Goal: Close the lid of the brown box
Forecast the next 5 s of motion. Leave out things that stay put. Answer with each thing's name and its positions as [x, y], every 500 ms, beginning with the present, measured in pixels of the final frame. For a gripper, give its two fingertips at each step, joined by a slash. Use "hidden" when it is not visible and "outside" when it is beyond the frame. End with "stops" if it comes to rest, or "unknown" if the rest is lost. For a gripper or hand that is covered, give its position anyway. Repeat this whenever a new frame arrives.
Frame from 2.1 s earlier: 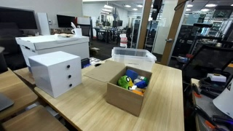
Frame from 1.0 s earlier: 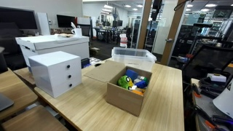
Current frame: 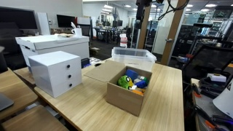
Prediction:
gripper: [139, 29]/[137, 29] [124, 35]/[120, 35] [113, 39]/[108, 39] [108, 42]/[102, 42] [104, 42]/[96, 43] [101, 47]/[93, 49] [99, 53]/[91, 55] [99, 57]/[91, 60] [100, 61]/[92, 64] [102, 64]/[94, 67] [109, 63]/[104, 66]

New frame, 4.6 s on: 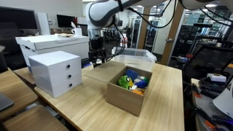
brown cardboard box lid: [106, 71] [110, 68] [112, 66] [114, 65] [117, 64] [123, 65] [129, 71] [135, 81] [135, 81] [135, 80] [135, 79]
brown cardboard box with toys: [129, 91] [133, 94] stops
gripper: [103, 65]/[96, 68] [109, 62]/[105, 64] [110, 56]/[109, 56] [111, 54]/[111, 54] [116, 52]/[116, 52] [127, 48]/[126, 48] [137, 65]/[137, 66] [141, 73]/[141, 73] [141, 73]/[141, 73] [140, 73]/[140, 73] [131, 56]/[131, 56]

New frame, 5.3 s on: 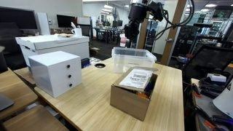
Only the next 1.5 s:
gripper: [128, 47]/[127, 47] [132, 33]/[129, 33] [145, 32]/[139, 32] [151, 28]/[145, 28]

